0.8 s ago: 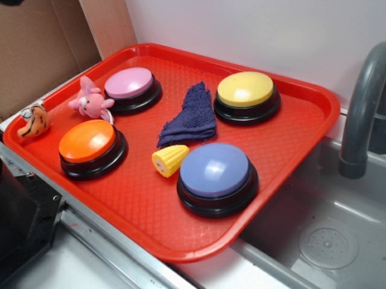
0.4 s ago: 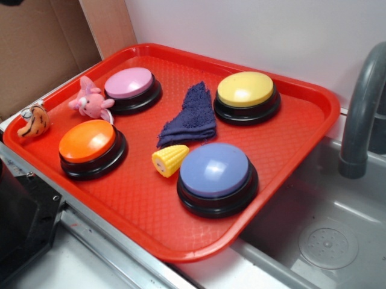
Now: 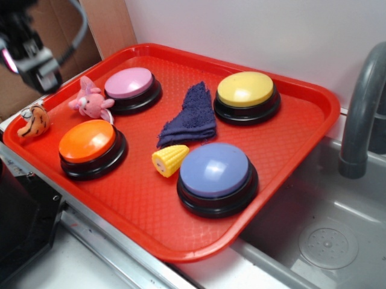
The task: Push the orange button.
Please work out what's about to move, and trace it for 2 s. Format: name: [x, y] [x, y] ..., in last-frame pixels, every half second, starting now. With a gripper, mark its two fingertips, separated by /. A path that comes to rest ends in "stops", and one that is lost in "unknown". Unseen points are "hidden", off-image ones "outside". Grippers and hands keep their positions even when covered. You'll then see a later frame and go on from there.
robot's right gripper: [18, 61]/[44, 76] [72, 94]/[99, 114] [82, 121]/[111, 139] [98, 124]/[125, 141] [65, 106]/[96, 123]

